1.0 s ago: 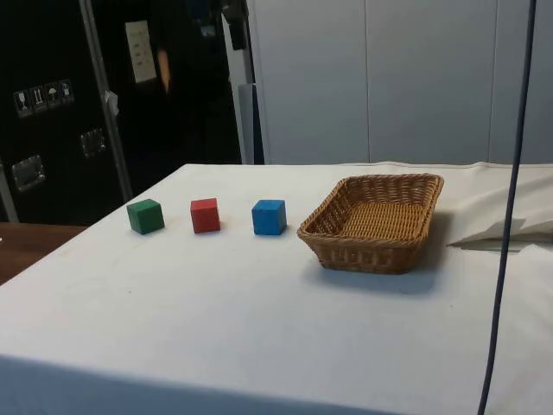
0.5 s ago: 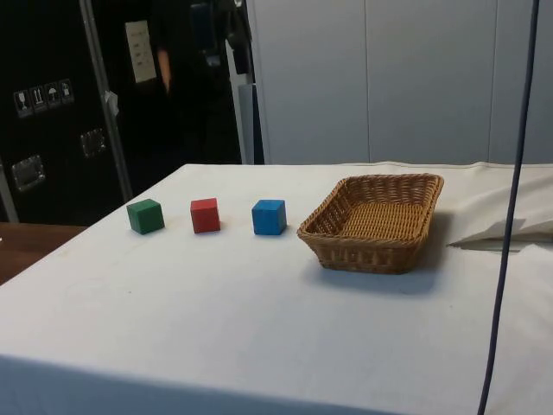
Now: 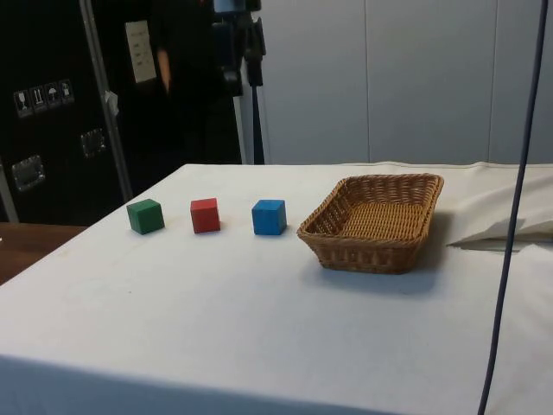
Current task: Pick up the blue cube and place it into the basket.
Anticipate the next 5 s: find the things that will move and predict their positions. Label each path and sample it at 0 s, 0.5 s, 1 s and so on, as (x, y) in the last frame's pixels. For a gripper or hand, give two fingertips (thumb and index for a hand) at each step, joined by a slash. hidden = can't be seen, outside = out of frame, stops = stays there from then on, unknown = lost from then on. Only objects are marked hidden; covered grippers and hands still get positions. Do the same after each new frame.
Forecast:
blue cube: (269, 217) (269, 217) (269, 217) (269, 217) (269, 217) (269, 217) (269, 217) (270, 215) (270, 200) (267, 178) (264, 155)
robot gripper: (233, 94)/(256, 85) (251, 110)/(269, 99) (257, 119)/(273, 109) (259, 147)/(274, 134) (261, 175)/(276, 159) (263, 198)/(277, 179) (263, 211)/(277, 193) (265, 217)/(275, 201) (264, 203)/(273, 190) (261, 180)/(271, 168) (257, 157)/(269, 147)

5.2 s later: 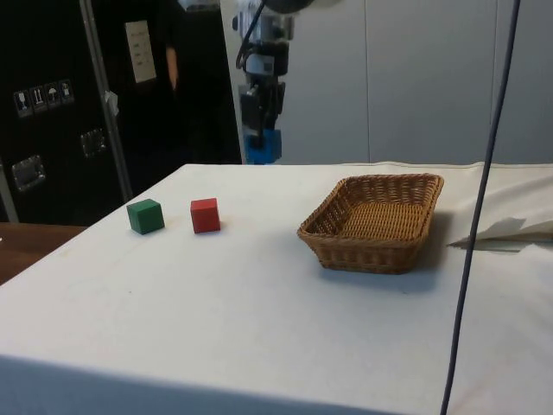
blue cube: (263, 146) (282, 130) (302, 114) (331, 116) (352, 127) (370, 142) (378, 167) (376, 193) (376, 208) stops
robot gripper: (256, 148)/(268, 138) (276, 131)/(286, 122) (296, 113)/(305, 106) (327, 116)/(334, 109) (350, 128)/(355, 120) (368, 145)/(372, 135) (377, 171)/(380, 158) (375, 198)/(378, 184) (374, 209)/(377, 193) (371, 208)/(375, 190) (358, 194)/(364, 177)
human hand on the left: (177, 80)/(175, 91) (184, 83)/(180, 93) (190, 86)/(186, 95) (195, 86)/(190, 95) (194, 87)/(189, 95) (193, 87)/(188, 96) (191, 88)/(187, 97) (190, 88)/(186, 97) (191, 87)/(186, 96) (191, 86)/(187, 95) (186, 85)/(181, 93)
human hand on the right: outside outside outside outside outside outside outside (208, 23)/(210, 34) (200, 12)/(206, 20) (195, 6)/(204, 11) (192, 6)/(201, 10)

